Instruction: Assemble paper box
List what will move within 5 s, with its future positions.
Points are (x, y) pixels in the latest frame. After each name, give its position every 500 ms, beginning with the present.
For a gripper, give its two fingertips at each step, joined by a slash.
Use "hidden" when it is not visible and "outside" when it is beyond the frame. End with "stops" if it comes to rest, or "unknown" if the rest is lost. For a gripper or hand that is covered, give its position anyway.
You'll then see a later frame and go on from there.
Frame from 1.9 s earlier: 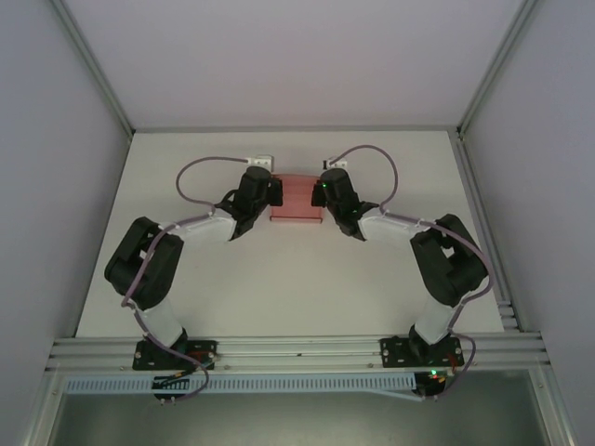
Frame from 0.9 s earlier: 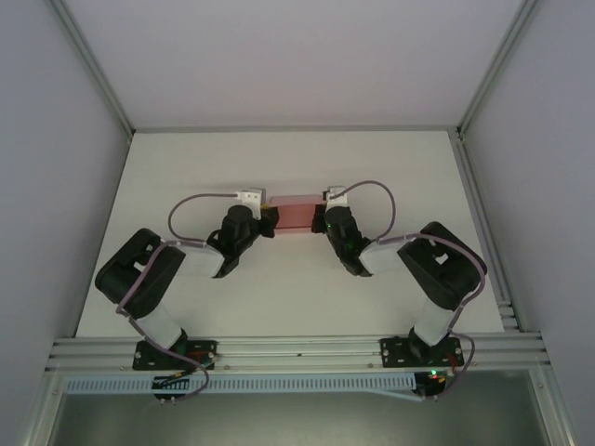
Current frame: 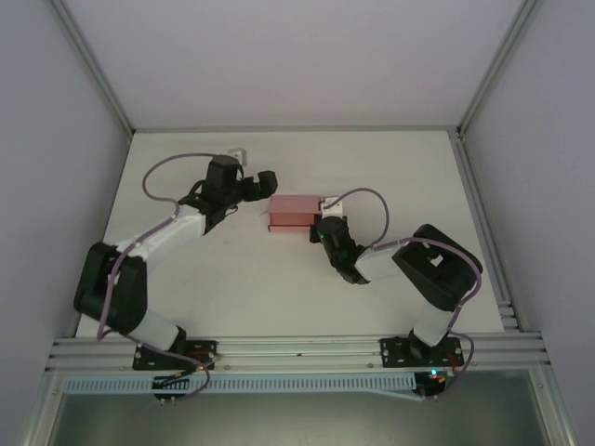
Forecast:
pink paper box: (294, 214) (297, 217) (298, 219) (297, 221) (292, 219) (292, 221) (299, 216) (314, 210) (317, 217) (316, 221) (312, 223)
robot's left gripper: (245, 183)/(274, 177) (265, 206)/(285, 201) (272, 212)/(284, 209) (277, 210)/(281, 209) (272, 213)/(273, 212) (273, 214)/(274, 213) (255, 194)/(275, 192) (295, 204)/(313, 236) (294, 208)/(307, 239) (300, 217)/(306, 232) (298, 221)/(303, 235)
robot's right gripper: (318, 211)/(319, 211) (319, 222)/(322, 222) (316, 242)/(333, 235) (319, 220)/(349, 217) (320, 201)/(346, 208) (306, 206)/(317, 213) (316, 199)/(322, 204) (332, 199)/(336, 206) (332, 211)/(336, 219) (333, 210)/(338, 220) (349, 178)/(366, 201)

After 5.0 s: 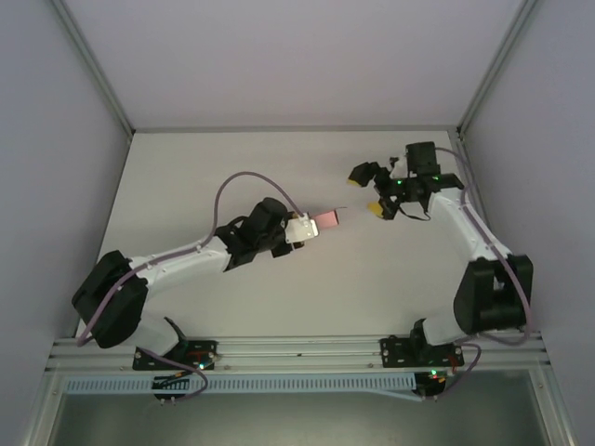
pink paper box: (312, 223) (307, 238) (302, 253) (303, 247) (305, 239) stops
robot's left gripper: (298, 221)/(303, 235) (295, 241)/(296, 253) (293, 245)/(293, 257) (293, 242)/(294, 254) (295, 234)/(297, 246) (296, 230)/(298, 242) (296, 230)/(299, 242) (296, 229)/(300, 242) (294, 221)/(302, 244) (292, 220)/(300, 240) (295, 229)/(299, 241)
robot's right gripper: (348, 179)/(365, 202) (348, 189)/(369, 182) (326, 232)/(338, 220) (332, 234)/(332, 234) (330, 223)/(330, 223) (327, 218)/(327, 218) (329, 222)/(330, 222) (332, 223)/(332, 223) (330, 223)/(330, 223) (329, 224)/(330, 224) (327, 226)/(334, 225)

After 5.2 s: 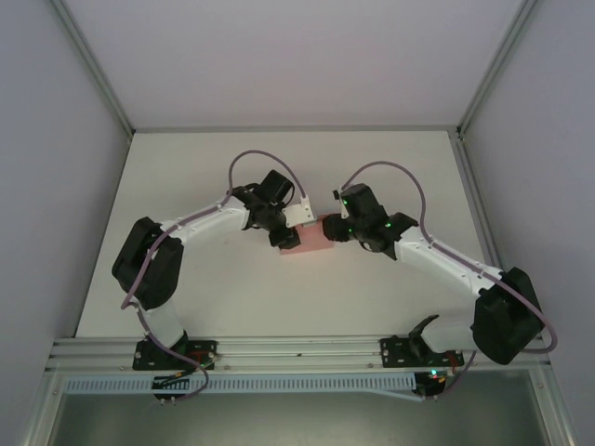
robot's left gripper: (295, 229)/(299, 240) (295, 229)/(299, 240) (295, 228)/(299, 241) (290, 217)/(303, 245) (270, 213)/(284, 228) (277, 219)/(281, 222) (279, 218)/(279, 218) (282, 218)/(282, 218) (282, 219)/(282, 219) (284, 230)/(284, 230) (286, 230)/(286, 230)

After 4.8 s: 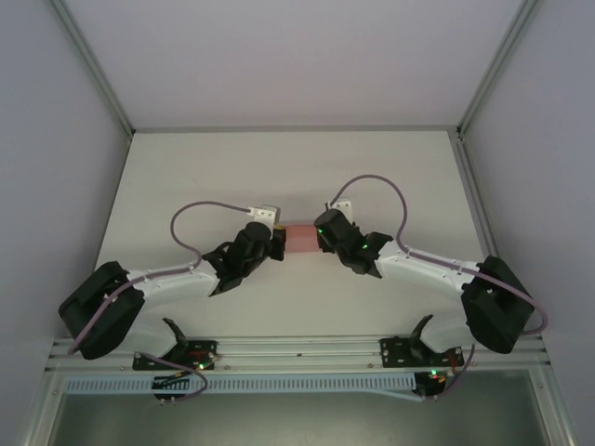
pink paper box: (304, 239) (314, 244) (321, 251) (325, 256) (324, 259) (319, 258) stops
robot's left gripper: (285, 230)/(285, 230) (287, 233)/(287, 233) (293, 236)/(293, 236) (299, 238)/(299, 238) (288, 238)/(301, 243) (285, 241)/(313, 259) (272, 235)/(295, 236) (287, 245)/(292, 245) (289, 244)/(292, 245) (288, 240)/(297, 242) (259, 201)/(288, 204)
robot's right gripper: (322, 228)/(336, 226) (316, 226)/(342, 224) (317, 243)/(345, 236) (340, 230)/(371, 233) (347, 246)/(369, 253) (342, 245)/(360, 253) (338, 240)/(355, 246) (339, 241)/(351, 243) (342, 243)/(344, 243) (340, 243)/(351, 243) (322, 229)/(352, 219)

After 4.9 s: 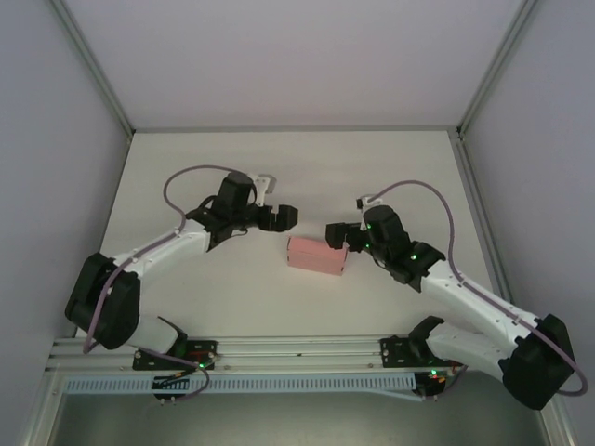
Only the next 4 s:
pink paper box: (317, 256) (317, 256) (318, 244) (318, 232) (318, 225) stops
robot's left gripper: (271, 210)/(297, 214) (201, 198)/(234, 192) (191, 206)/(225, 200) (191, 205)/(225, 200) (189, 204)/(223, 199) (189, 202)/(223, 197) (176, 196)/(212, 191) (159, 215)/(192, 209) (165, 212)/(197, 209)
robot's right gripper: (330, 225)/(361, 223) (303, 255)/(316, 225) (314, 260)/(319, 240) (317, 233)/(319, 220) (313, 222)/(312, 209) (315, 238)/(316, 209) (331, 209)/(356, 182) (389, 216)/(423, 215) (393, 209)/(424, 210)

